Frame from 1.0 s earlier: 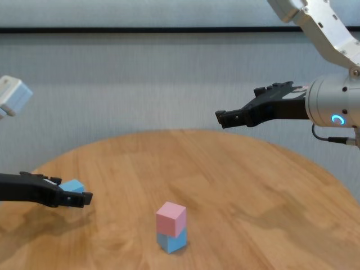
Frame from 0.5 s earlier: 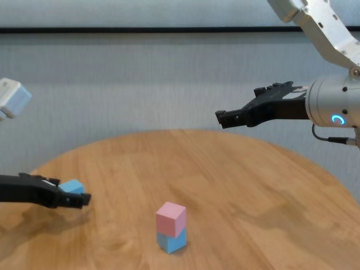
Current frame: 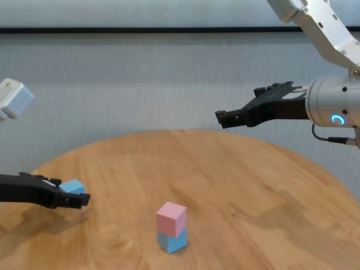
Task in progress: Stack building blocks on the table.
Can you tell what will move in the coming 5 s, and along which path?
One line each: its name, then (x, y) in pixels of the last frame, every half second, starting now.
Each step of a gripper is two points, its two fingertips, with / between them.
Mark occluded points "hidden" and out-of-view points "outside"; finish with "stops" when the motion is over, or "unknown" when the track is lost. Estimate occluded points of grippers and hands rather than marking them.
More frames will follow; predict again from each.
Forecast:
light blue cube block: (72, 193) (73, 193) (76, 194) (76, 177) (91, 160) (128, 172) (165, 184) (171, 195) (180, 195) (180, 196) (173, 193)
robot's left gripper: (61, 180)/(87, 194) (64, 181)/(82, 191) (68, 180)/(80, 186) (67, 166)/(78, 172) (87, 152)/(97, 159) (135, 158)/(144, 167) (158, 168)/(167, 178) (165, 177)/(174, 187) (175, 179)/(183, 189) (176, 180)/(184, 190) (169, 179)/(177, 189)

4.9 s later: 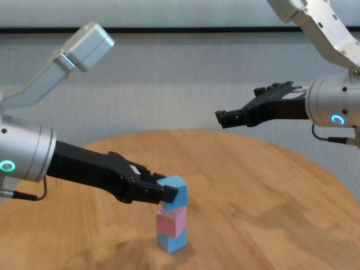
light blue cube block: (173, 193) (172, 195) (171, 198) (169, 199) stops
robot's left gripper: (170, 179)/(178, 188) (167, 182)/(175, 191) (166, 183)/(174, 192) (164, 183)/(172, 193) (163, 185)/(171, 194) (164, 185)/(172, 194) (164, 185)/(172, 194) (163, 183)/(174, 196) (160, 177)/(177, 198) (153, 164)/(175, 186) (136, 122)/(161, 136)

